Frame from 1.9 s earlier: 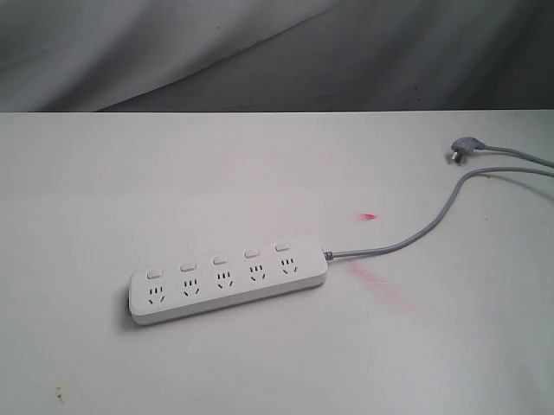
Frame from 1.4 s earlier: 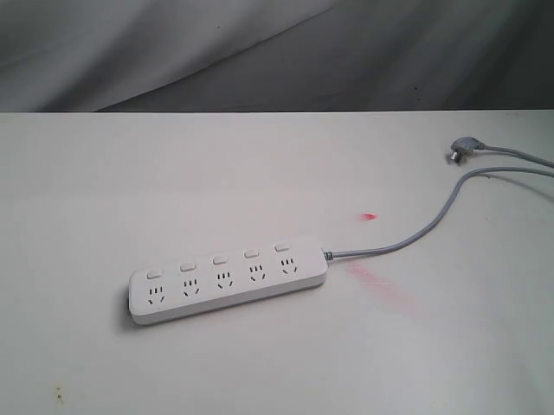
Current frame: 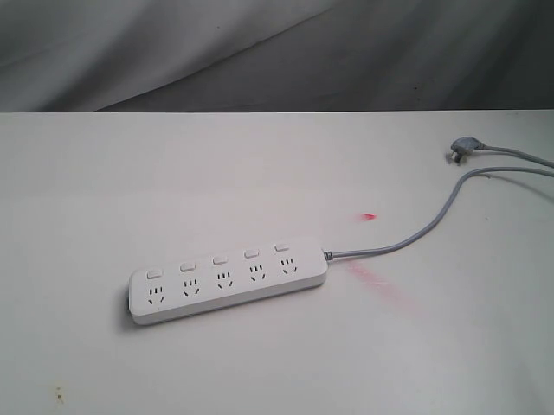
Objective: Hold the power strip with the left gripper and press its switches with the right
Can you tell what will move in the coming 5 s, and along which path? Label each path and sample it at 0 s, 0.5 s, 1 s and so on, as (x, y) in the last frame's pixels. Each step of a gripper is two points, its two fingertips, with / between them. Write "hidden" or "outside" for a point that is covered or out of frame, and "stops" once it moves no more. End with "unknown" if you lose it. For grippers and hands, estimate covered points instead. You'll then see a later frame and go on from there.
robot's left gripper: outside outside outside (41, 217)/(38, 286) (107, 250)/(104, 311) (123, 240)/(126, 299) (126, 252)/(129, 309) (125, 262)/(126, 303) stops

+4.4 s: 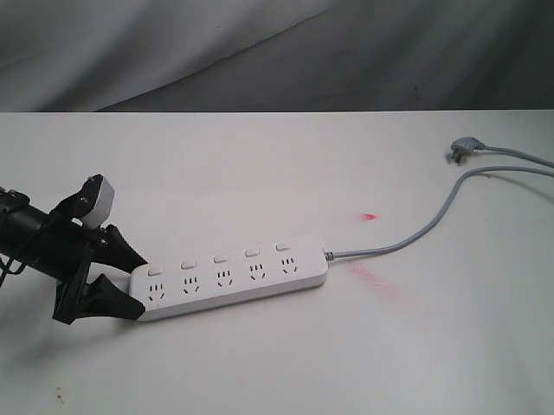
robot's right gripper: outside outside outside outside (432, 44)/(432, 44) (266, 182)/(272, 161) (193, 215)/(209, 174) (166, 246)/(178, 201) (141, 259)/(150, 215) (146, 264)/(155, 220) (143, 270)/(153, 225)

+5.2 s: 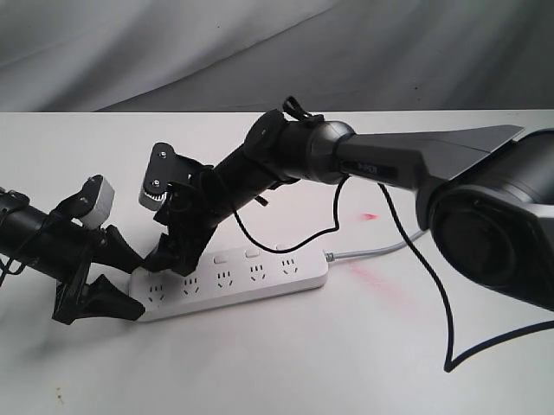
robot's right gripper: (149, 270)/(159, 226) (154, 274)/(165, 231) (152, 277)/(162, 233) (173, 226)/(181, 184) (171, 261)/(177, 218) (173, 265)/(179, 223) (179, 260)/(186, 218) (186, 263)/(192, 222) (173, 269)/(182, 228) (167, 267)/(176, 226) (180, 263)/(189, 223)

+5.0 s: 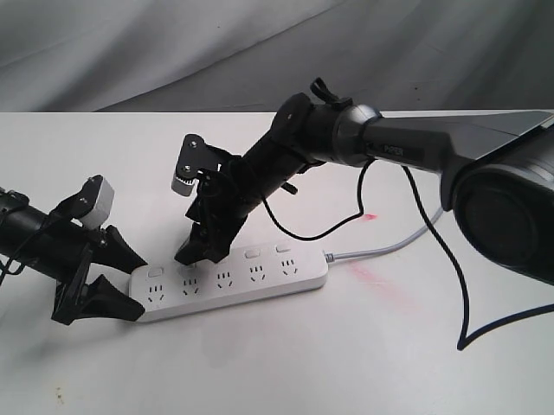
robot's right gripper: (180, 263)/(189, 223) (183, 268)/(194, 229) (200, 226)/(207, 188) (210, 242)/(215, 206) (213, 259)/(216, 222) (210, 260)/(215, 223) (210, 251)/(215, 214) (216, 254)/(222, 217) (215, 260)/(221, 224) (212, 259)/(221, 224) (220, 257)/(228, 221)

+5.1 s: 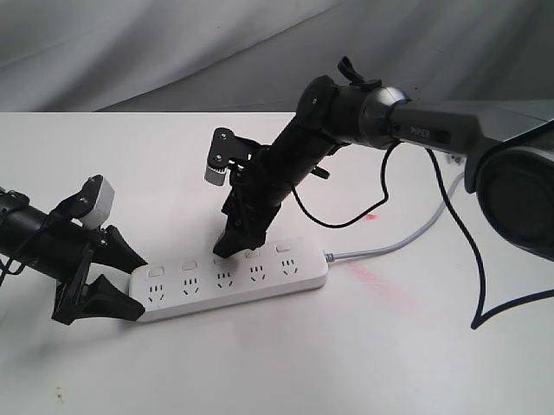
robot's right gripper: (223, 257)/(229, 220) (220, 261)/(225, 223) (216, 243)/(217, 202) (244, 257)/(242, 216) (238, 249)/(238, 209) (240, 246)/(240, 205) (243, 251)/(244, 210) (244, 256)/(246, 216) (260, 243)/(265, 206) (255, 248)/(258, 209) (250, 254)/(253, 216)

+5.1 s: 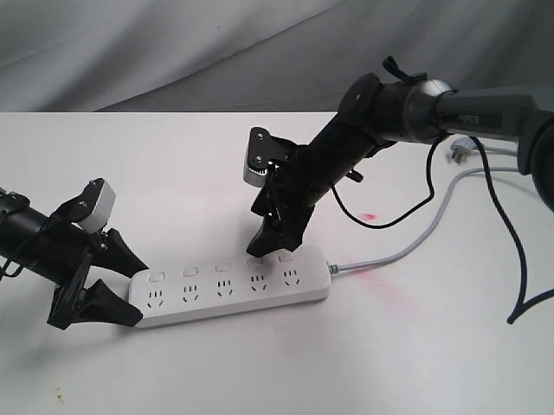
robot's right gripper: (250, 254)/(252, 216) (247, 255)/(250, 218) (250, 259)/(253, 222) (251, 263)/(252, 224) (243, 264)/(248, 225) (248, 260)/(255, 223) (255, 266)/(261, 229) (246, 263)/(251, 225) (268, 233)/(272, 196) (277, 246)/(282, 207) (276, 254)/(281, 216)

